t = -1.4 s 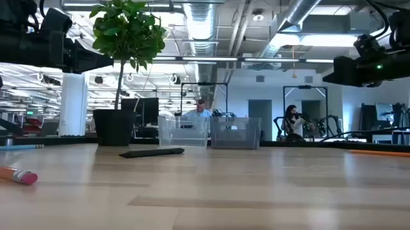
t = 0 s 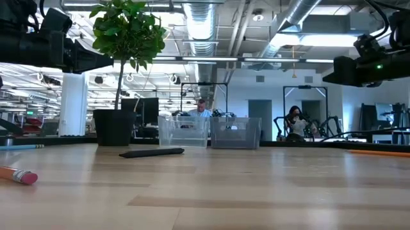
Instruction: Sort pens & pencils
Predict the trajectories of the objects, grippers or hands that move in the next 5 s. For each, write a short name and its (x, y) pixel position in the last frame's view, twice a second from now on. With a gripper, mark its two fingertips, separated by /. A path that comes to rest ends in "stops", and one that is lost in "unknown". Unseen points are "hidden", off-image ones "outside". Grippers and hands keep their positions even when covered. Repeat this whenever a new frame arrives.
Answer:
robot's right gripper: (322, 79)/(326, 80) (322, 79)/(326, 80) (322, 79)/(326, 80) (322, 80)/(326, 80) (323, 78)/(326, 80) (323, 79)/(329, 80) (321, 80)/(330, 84) (305, 74)/(313, 82) (327, 105)/(340, 106) (342, 137)/(353, 133) (346, 155)/(358, 151)

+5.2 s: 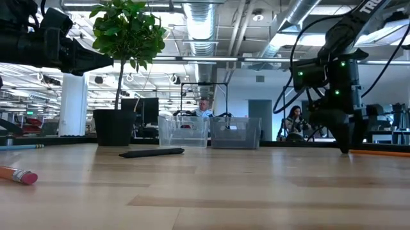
orange pencil with pink eraser: (401, 154) (401, 154) (401, 154) (381, 153) (357, 152) (329, 152) (324, 151) (324, 151) (324, 151) (323, 151) (319, 151)
robot's left gripper: (112, 62)/(112, 62) (112, 63)/(112, 62) (112, 63)/(112, 62) (112, 63)/(112, 62) (112, 63)/(112, 62) (113, 64)/(112, 64) (112, 61)/(112, 60) (115, 45)/(114, 44) (130, 55)/(127, 52) (160, 60)/(158, 52) (222, 40)/(215, 40)
robot's right gripper: (345, 155)/(357, 151) (346, 155)/(352, 154) (347, 157)/(349, 157) (341, 155)/(343, 155) (300, 149)/(301, 149) (275, 160)/(276, 161) (274, 159)/(275, 160) (274, 159)/(275, 160) (274, 159)/(274, 160) (273, 159)/(274, 159) (270, 158)/(271, 158)

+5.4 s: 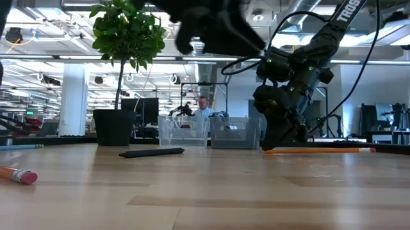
robot's left gripper: (266, 45)/(260, 53) (313, 74)/(310, 89) (327, 117)/(324, 137) (354, 120)/(353, 139) (352, 126)/(353, 143) (304, 144)/(300, 161) (278, 141)/(273, 157) (273, 144)/(267, 160) (254, 143)/(248, 154) (256, 144)/(249, 154) (248, 147)/(240, 154)
robot's right gripper: (269, 157)/(270, 158) (266, 157)/(267, 157) (267, 158)/(267, 158) (265, 157)/(266, 157) (265, 157)/(265, 157) (265, 157)/(266, 157) (265, 157)/(266, 157) (268, 154)/(273, 156) (306, 148)/(311, 146) (331, 162)/(338, 158) (336, 162)/(343, 158)

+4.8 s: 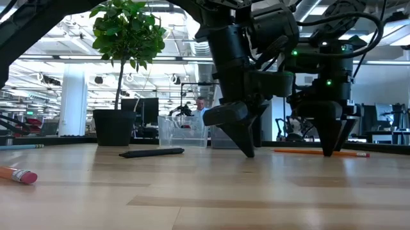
orange pencil with pink eraser: (320, 153) (320, 153) (320, 153) (320, 153) (319, 153) (319, 153) (316, 153) (313, 153) (305, 153) (287, 153) (227, 154)
black pen: (152, 153) (152, 153) (152, 153) (152, 153) (152, 153) (152, 153) (152, 153) (152, 153) (152, 153) (152, 153) (143, 153)
robot's left gripper: (253, 145)/(246, 154) (240, 140)/(229, 144) (238, 114)/(226, 116) (219, 101)/(212, 105) (209, 109)/(207, 114) (203, 114)/(200, 118) (202, 115)/(198, 119) (198, 117)/(194, 122) (195, 119)/(191, 123) (195, 121)/(190, 122) (187, 124)/(181, 126)
robot's right gripper: (335, 161)/(342, 158) (334, 162)/(342, 159) (332, 163)/(340, 159) (333, 163)/(341, 159) (340, 164)/(350, 159) (337, 164)/(344, 160) (339, 164)/(347, 161) (343, 163)/(345, 162) (343, 163)/(342, 163) (318, 161)/(318, 161) (262, 167)/(262, 167)

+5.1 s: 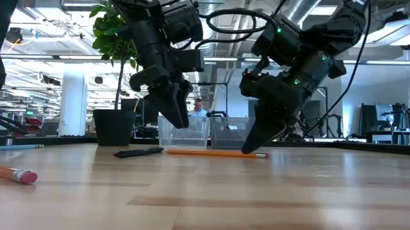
robot's left gripper: (186, 126)/(180, 127) (178, 134)/(172, 136) (178, 142)/(172, 146) (171, 157)/(167, 160) stops
robot's right gripper: (252, 166)/(252, 166) (255, 168)/(255, 168) (255, 168)/(255, 168) (254, 167)/(255, 167) (260, 166)/(261, 167) (261, 165)/(262, 166) (259, 164)/(260, 165) (259, 164)/(259, 165) (260, 164)/(260, 165) (267, 167)/(267, 167) (276, 170)/(277, 170)

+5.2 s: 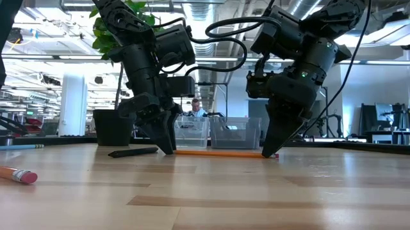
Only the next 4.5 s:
robot's right gripper: (278, 171)/(278, 171) (281, 171)/(283, 172) (288, 171)/(289, 172) (309, 169)/(309, 169) (305, 166)/(305, 166) (297, 156)/(297, 158) (290, 150)/(290, 151) (289, 158)/(288, 159) (276, 153)/(275, 155) (275, 164)/(275, 164)

